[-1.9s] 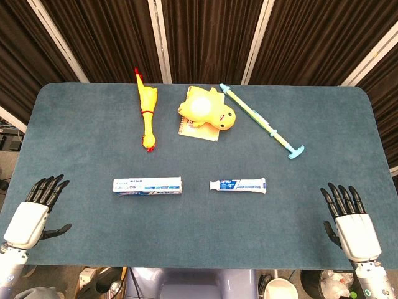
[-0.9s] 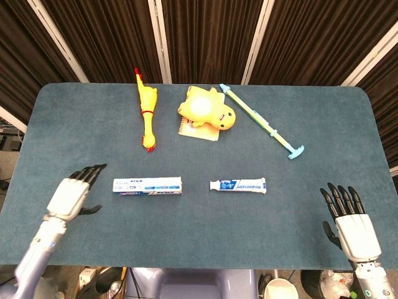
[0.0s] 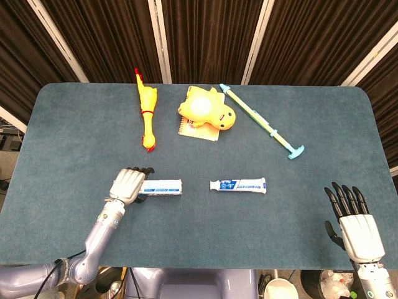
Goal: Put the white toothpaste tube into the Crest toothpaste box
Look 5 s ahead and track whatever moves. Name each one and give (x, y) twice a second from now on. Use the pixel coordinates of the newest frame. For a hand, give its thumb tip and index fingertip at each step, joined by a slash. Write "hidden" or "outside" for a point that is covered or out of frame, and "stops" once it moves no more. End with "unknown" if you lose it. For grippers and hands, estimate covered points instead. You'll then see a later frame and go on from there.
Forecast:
Crest toothpaste box: (148, 188) (149, 188) (147, 175) (154, 168) (148, 162) (144, 160) (146, 161) (157, 166) (165, 164) (171, 159) (174, 156)
white toothpaste tube: (238, 186) (238, 186) (238, 186) (238, 186) (238, 186) (238, 185) (239, 180) (261, 156) (263, 141) (262, 126) (262, 117)
left robot hand: (146, 197)/(154, 171) (147, 196)/(150, 176) (142, 183)/(146, 164) (147, 177)/(152, 157) (141, 171)/(147, 150) (137, 169)/(142, 149) (140, 171)/(144, 151) (152, 176)/(154, 156) (160, 173)/(163, 155) (167, 169)/(169, 150) (171, 164)/(172, 146)
right robot hand: (326, 221)/(325, 188) (327, 221)/(326, 188) (322, 218)/(319, 184) (289, 212)/(279, 181) (260, 204)/(248, 177) (256, 194)/(247, 171) (257, 187)/(251, 169) (274, 164)/(269, 147) (279, 149)/(274, 131) (281, 134)/(276, 115) (284, 125)/(277, 105)

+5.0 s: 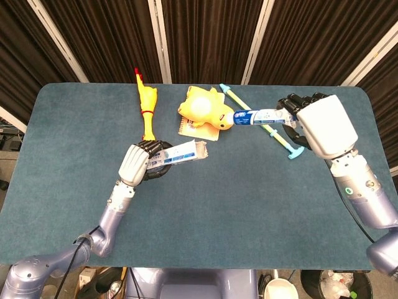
Crest toothpaste box: (174, 156) (178, 155) (181, 156) (184, 158) (186, 159) (187, 159) (192, 160) (203, 164) (216, 167) (218, 164) (220, 162)
white toothpaste tube: (262, 117) (255, 139) (246, 147) (239, 149) (243, 141) (239, 149) (236, 153) (233, 156) (237, 158) stops
left robot hand: (171, 164)/(172, 146) (175, 164)/(176, 146) (179, 165)/(181, 147) (183, 167)/(184, 148) (183, 169)/(186, 150) (185, 168)/(187, 150) (189, 170)/(192, 150) (201, 174)/(204, 154) (215, 177)/(218, 156) (219, 175)/(221, 153) (220, 173)/(223, 151)
right robot hand: (284, 125)/(277, 105) (277, 144)/(271, 125) (270, 153)/(263, 134) (263, 154)/(255, 137) (266, 148)/(258, 130) (262, 155)/(254, 137) (259, 159)/(251, 141) (256, 160)/(249, 143) (260, 160)/(251, 144) (262, 160)/(255, 137) (263, 160)/(252, 124)

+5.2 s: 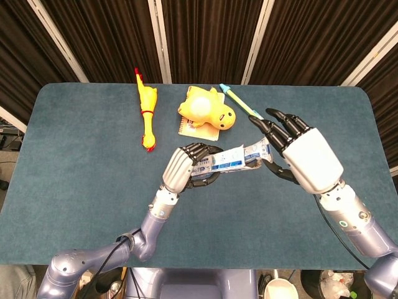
Crest toothpaste box: (221, 162) (221, 160) (221, 156) (215, 152) (198, 151) (176, 155) (169, 163) (169, 175) (159, 182) (159, 186) (159, 186)
white toothpaste tube: (236, 157) (235, 156) (242, 151) (237, 149) (220, 147) (203, 148) hidden hidden hidden hidden hidden
left robot hand: (220, 172)/(223, 150) (218, 171)/(221, 149) (216, 168)/(217, 145) (209, 163)/(208, 140) (195, 163)/(191, 139) (175, 168)/(167, 142) (165, 177)/(161, 151) (163, 186)/(165, 164) (154, 190)/(158, 169) (146, 193)/(150, 163) (127, 200)/(131, 162)
right robot hand: (263, 159)/(249, 117) (263, 158)/(249, 120) (270, 153)/(257, 117) (276, 152)/(263, 119) (286, 147)/(275, 114) (290, 140)/(282, 104) (285, 143)/(276, 107) (278, 150)/(269, 114) (268, 159)/(258, 125) (271, 169)/(261, 134) (290, 187)/(282, 151)

